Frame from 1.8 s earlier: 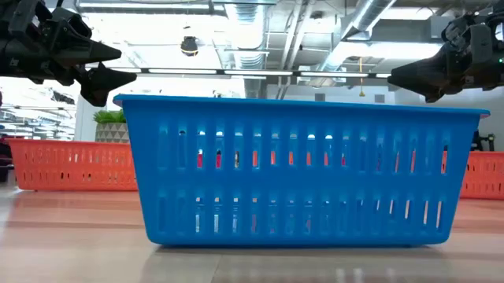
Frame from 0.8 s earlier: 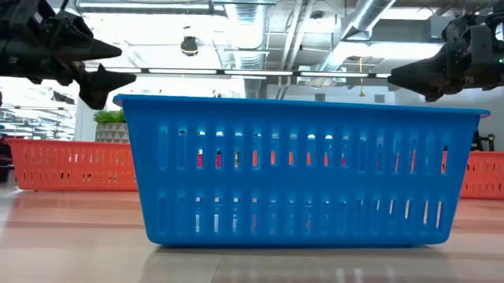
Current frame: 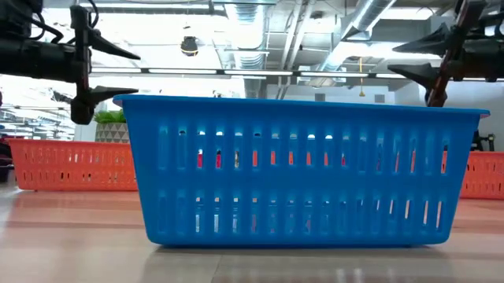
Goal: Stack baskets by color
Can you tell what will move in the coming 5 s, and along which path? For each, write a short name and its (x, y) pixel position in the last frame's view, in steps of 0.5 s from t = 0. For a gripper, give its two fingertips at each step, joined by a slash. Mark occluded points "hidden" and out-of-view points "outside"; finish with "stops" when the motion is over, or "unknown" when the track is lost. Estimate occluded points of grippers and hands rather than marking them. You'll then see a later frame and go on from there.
small pink basket: hidden hidden hidden hidden hidden hidden hidden hidden hidden (255, 103) (240, 107)
robot's left gripper: (138, 90)/(140, 62) (126, 1)/outside (136, 18)/(152, 1) (159, 46)/(177, 34) (158, 38)/(172, 23) (149, 32)/(163, 19) (146, 33)/(161, 19) (145, 33)/(160, 20) (145, 34)/(159, 21) (143, 35)/(158, 22) (143, 30)/(159, 18)
robot's right gripper: (390, 51)/(387, 68) outside (383, 33)/(395, 39) (390, 119)/(411, 119) (309, 33)/(315, 42) (331, 71)/(334, 76) (313, 140)/(325, 144) (302, 143)/(323, 149) (304, 166)/(315, 168) (305, 128)/(305, 128) (229, 82)/(229, 82)

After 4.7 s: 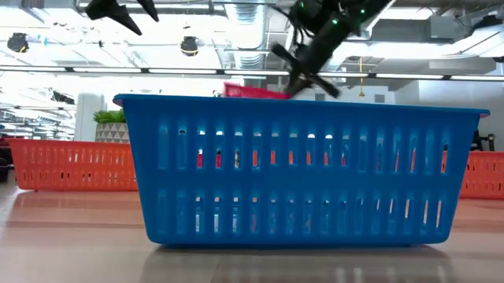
small pink basket: (255, 103) (230, 110) (210, 114) (210, 112) (206, 99) (194, 102) (194, 125) (198, 141) (200, 148) (202, 155) (203, 157)
robot's left gripper: (142, 36)/(157, 24) (147, 22)/(162, 9) (146, 18)/(161, 5) (146, 18)/(161, 5) (146, 18)/(161, 5) (146, 18)/(161, 5) (144, 17)/(159, 4) (145, 17)/(159, 4) (144, 18)/(157, 6) (141, 21)/(154, 8) (141, 22)/(154, 9)
robot's right gripper: (276, 99)/(276, 99) (220, 104)/(220, 104) (225, 126)/(225, 127) (226, 126)/(227, 128) (223, 107)/(224, 108) (204, 120)/(205, 122) (212, 130)/(214, 133) (216, 134)/(220, 140) (211, 106)/(221, 118) (258, 105)/(272, 109) (339, 120)/(357, 114)

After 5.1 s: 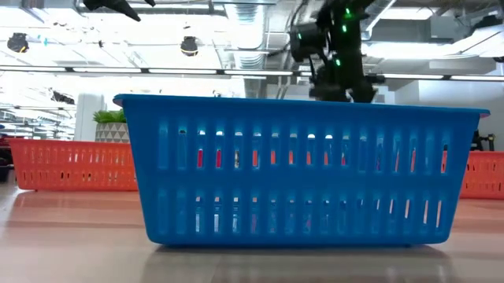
small pink basket: hidden hidden hidden hidden (247, 93) (209, 130) (207, 142) (208, 146) stops
robot's right gripper: (345, 131)/(362, 124) (352, 162)/(366, 156) (351, 167)/(364, 162) (348, 162)/(348, 162) (251, 94)/(251, 94) (223, 122)/(222, 122) (222, 140)/(221, 140) (233, 146)/(227, 142) (210, 117)/(210, 114) (183, 113)/(191, 114) (188, 137)/(196, 138)

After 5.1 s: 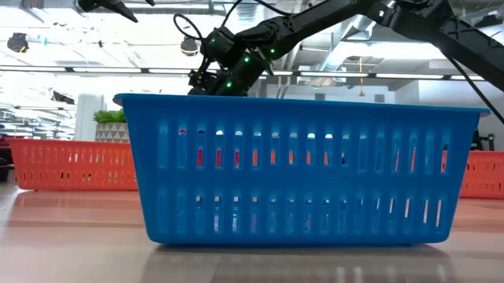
robot's right gripper: (189, 138)/(196, 138) (196, 141)/(196, 141) (207, 140)/(207, 140) (215, 140)/(217, 139) (216, 96)/(225, 99) (255, 149)/(263, 150) (217, 133)/(225, 138) (276, 104)/(281, 111) (288, 136)/(293, 140) (292, 168)/(298, 168) (283, 149)/(289, 149)

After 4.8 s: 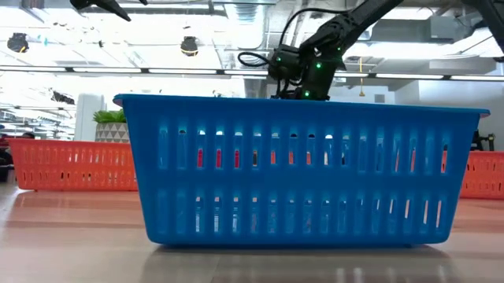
long orange basket: (88, 165) (88, 165) (88, 165) (88, 165) (88, 165) (94, 160) (105, 156) (197, 108) (283, 101) (305, 133) (302, 160)
robot's right gripper: (287, 156)/(294, 156) (261, 120)/(269, 124) (190, 80)/(199, 88) (111, 95)/(126, 107) (119, 129)/(134, 131) (146, 152)/(157, 150) (164, 160)/(165, 160) (224, 84)/(225, 84) (331, 59)/(331, 59) (316, 119)/(316, 119) (315, 145)/(316, 146)

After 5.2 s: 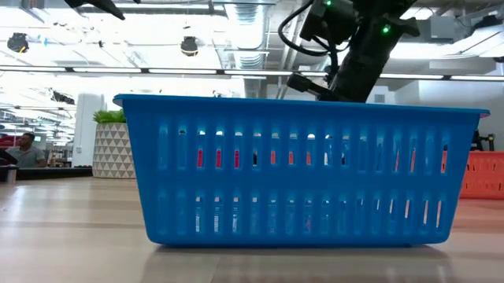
robot's right gripper: (313, 148)/(320, 152) (312, 123)/(333, 133) (386, 99)/(403, 104) (433, 114)/(439, 113) (436, 138)/(434, 134) (391, 149)/(398, 145) (406, 124)/(415, 123) (432, 123)/(433, 121) (452, 153)/(452, 151) (458, 168)/(459, 166) (427, 147)/(428, 146)

